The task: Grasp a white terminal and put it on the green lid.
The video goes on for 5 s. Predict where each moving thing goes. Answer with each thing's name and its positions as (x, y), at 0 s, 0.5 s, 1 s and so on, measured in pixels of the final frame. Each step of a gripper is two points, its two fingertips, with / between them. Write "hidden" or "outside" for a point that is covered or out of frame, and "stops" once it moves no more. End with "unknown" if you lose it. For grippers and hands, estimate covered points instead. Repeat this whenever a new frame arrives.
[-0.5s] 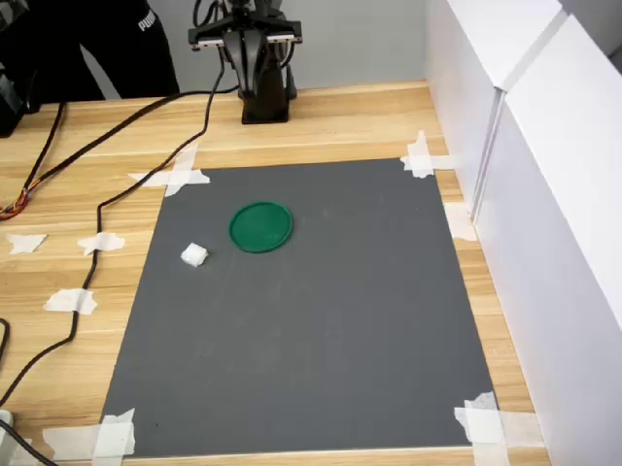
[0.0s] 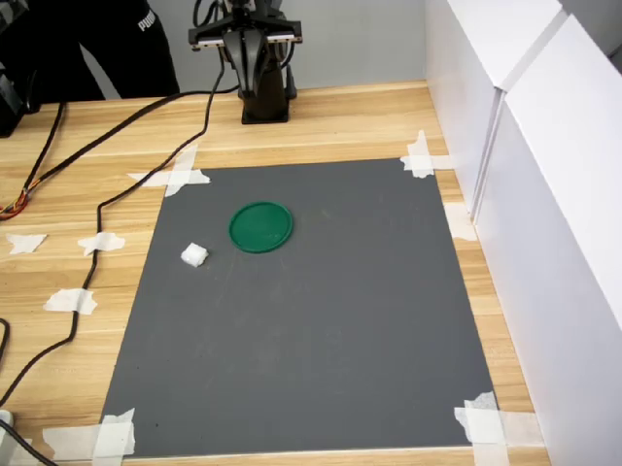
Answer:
gripper: (250, 96)/(250, 96) (250, 96)/(250, 96) (246, 98)/(246, 98) (231, 124)/(231, 124) (225, 126)/(219, 126) (247, 138)/(188, 153) (203, 147)/(143, 175) (195, 174)/(140, 201) (200, 199)/(147, 228) (210, 210)/(162, 240) (212, 229)/(169, 261)

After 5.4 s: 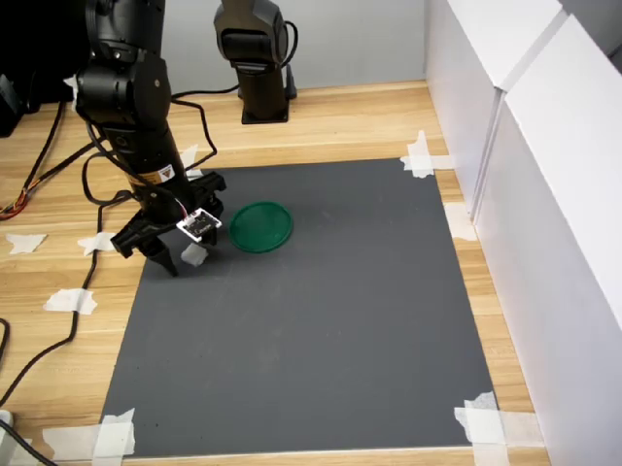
white terminal: (194, 254) (195, 254) (188, 251) (228, 208) (252, 192) (251, 212) (250, 222) (249, 227) stops
gripper: (212, 238)/(171, 271) (209, 240)/(180, 264) (195, 243)/(177, 256) (231, 180)/(214, 195) (255, 188)/(240, 201) (258, 205)/(243, 217) (268, 196)/(238, 222) (262, 174)/(232, 192) (232, 101)/(231, 101) (231, 81)/(231, 81) (242, 89)/(242, 89)

